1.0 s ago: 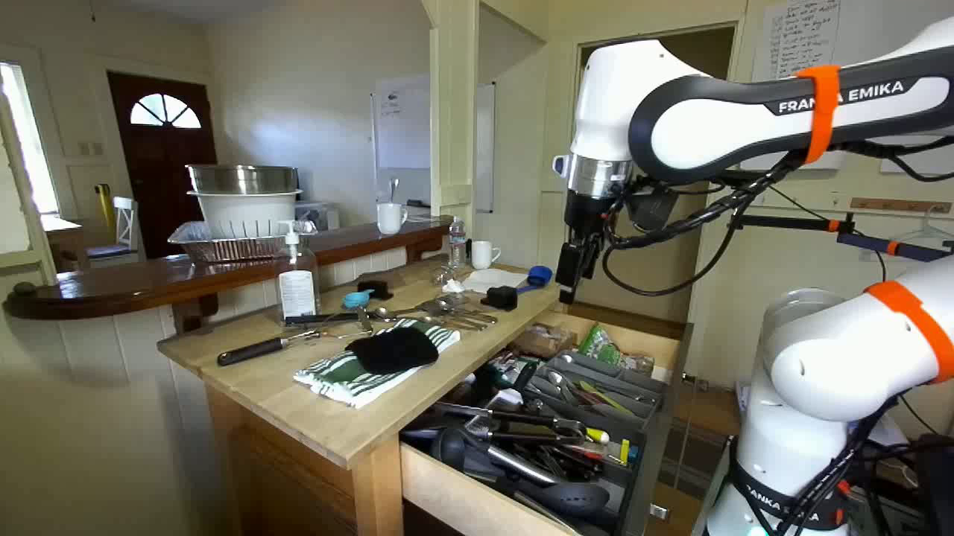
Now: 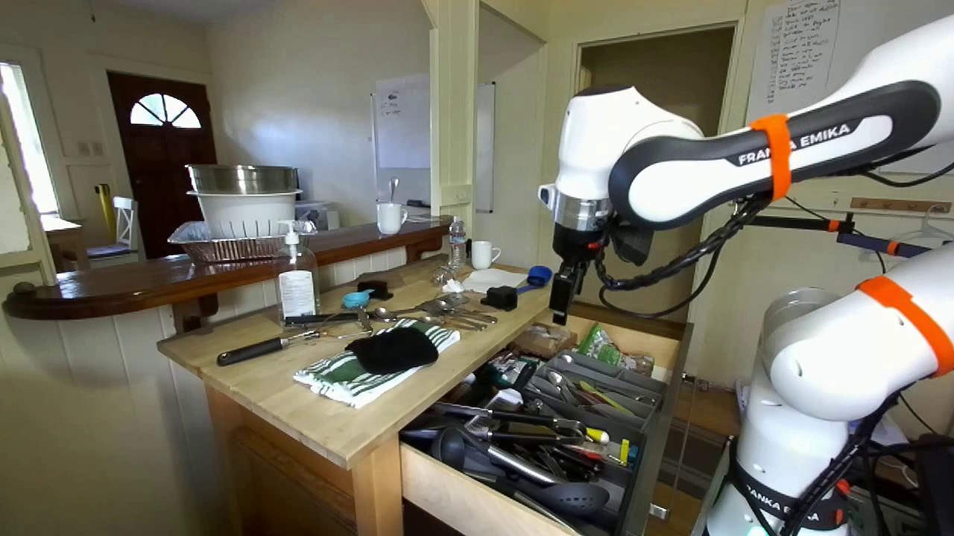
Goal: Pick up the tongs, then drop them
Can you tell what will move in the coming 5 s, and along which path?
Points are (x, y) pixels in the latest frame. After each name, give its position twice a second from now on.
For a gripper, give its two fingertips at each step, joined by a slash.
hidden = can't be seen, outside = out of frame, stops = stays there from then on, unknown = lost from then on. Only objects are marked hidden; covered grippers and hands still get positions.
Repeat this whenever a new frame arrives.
metal tongs: (513, 424) (513, 424) (513, 424) (513, 424) (513, 424) (513, 424) (516, 428) (521, 432) (526, 434) (540, 431) (544, 428)
gripper: (574, 294)/(561, 322) (532, 312)/(521, 340) (541, 370)/(532, 398) (543, 378)/(534, 406) (533, 391)/(526, 417) (527, 404)/(523, 425) (523, 418)/(521, 426) (521, 429)/(520, 435) (535, 433)/(532, 439) (566, 407)/(563, 413) (578, 402)/(575, 408)

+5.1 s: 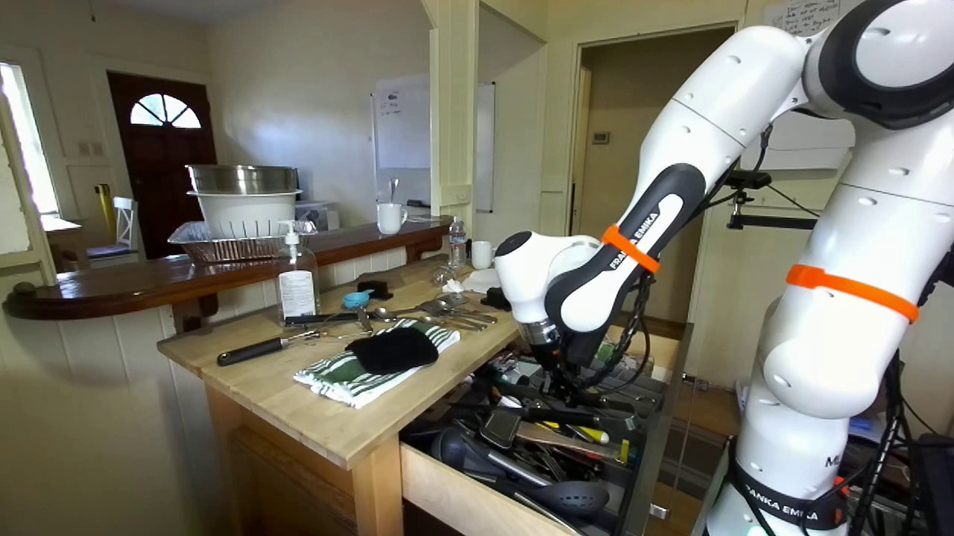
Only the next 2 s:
metal tongs: (544, 427) (534, 433) (526, 439) (532, 446) (537, 451)
gripper: (575, 399)/(573, 405) (548, 401)/(545, 407) (532, 431)/(530, 437) (531, 426)/(523, 441) (545, 384)/(533, 411)

